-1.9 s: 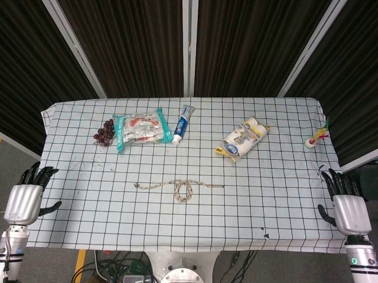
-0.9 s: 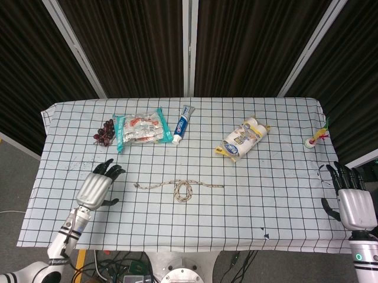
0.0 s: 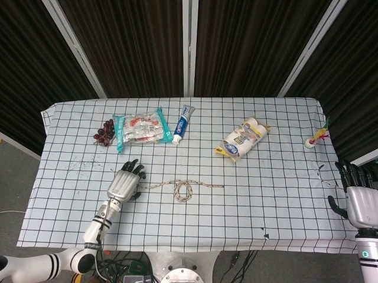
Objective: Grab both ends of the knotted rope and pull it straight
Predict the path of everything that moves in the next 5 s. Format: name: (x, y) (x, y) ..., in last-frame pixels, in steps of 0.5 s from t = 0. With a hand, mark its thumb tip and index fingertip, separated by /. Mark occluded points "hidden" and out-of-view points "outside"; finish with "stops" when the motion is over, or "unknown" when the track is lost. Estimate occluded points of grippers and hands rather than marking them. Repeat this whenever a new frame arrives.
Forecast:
left robot hand: (140, 193)/(145, 178) (139, 192)/(142, 181) (139, 191)/(141, 184) (139, 188)/(140, 184) (140, 188)/(140, 184) (139, 188)/(140, 185) (139, 187)/(139, 185) (138, 187)/(138, 184) (136, 187)/(136, 184) stops
right robot hand: (330, 196)/(336, 163) (328, 197)/(335, 163) (330, 198)/(337, 164) (328, 198)/(335, 165) (329, 198)/(336, 165) (322, 198)/(327, 164) (303, 193)/(303, 161) (268, 188)/(264, 157) (243, 187)/(237, 160) (234, 186)/(228, 162) (224, 187)/(217, 166)

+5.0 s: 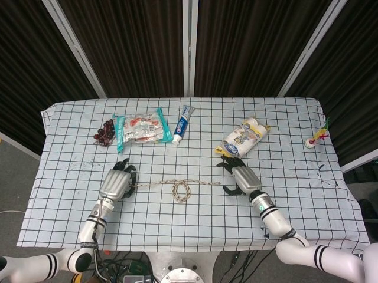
left robot hand: (134, 187)/(134, 185) (133, 187)/(133, 184) (133, 186)/(133, 183) (132, 186)/(132, 183) (132, 187)/(132, 184) (131, 186)/(131, 183) (130, 186)/(130, 183) (130, 187)/(130, 184) (127, 186)/(127, 183) (119, 179)/(119, 176) (104, 173)/(104, 170)
right robot hand: (224, 187)/(217, 166) (217, 188)/(210, 169) (213, 188)/(207, 173) (213, 187)/(209, 178) (213, 186)/(211, 180) (214, 184)/(211, 180) (214, 184)/(212, 180) (214, 184)/(213, 181) (216, 183)/(216, 180) (228, 183)/(226, 180) (256, 187)/(255, 184)

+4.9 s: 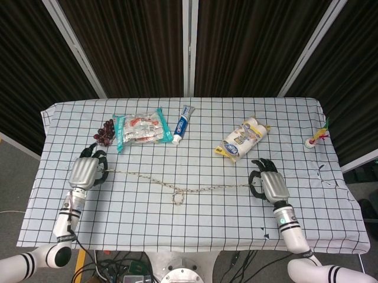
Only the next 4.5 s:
beige braided rope: (178, 186) (186, 184) (189, 186) (191, 187) (192, 189) stops
left robot hand: (106, 172)/(106, 169) (97, 177)/(96, 174) (96, 179)/(95, 176) (96, 181)/(95, 178) (97, 182)/(96, 179) (98, 182)/(97, 179) (98, 183)/(96, 180) (96, 183)/(95, 172) (90, 181)/(87, 154) (67, 209)/(60, 177)
right robot hand: (252, 186)/(250, 183) (276, 190)/(275, 187) (283, 194)/(282, 191) (287, 196)/(286, 194) (287, 197)/(286, 193) (288, 198)/(286, 185) (300, 192)/(300, 171) (306, 189)/(309, 165) (311, 191)/(317, 160) (323, 211)/(326, 178)

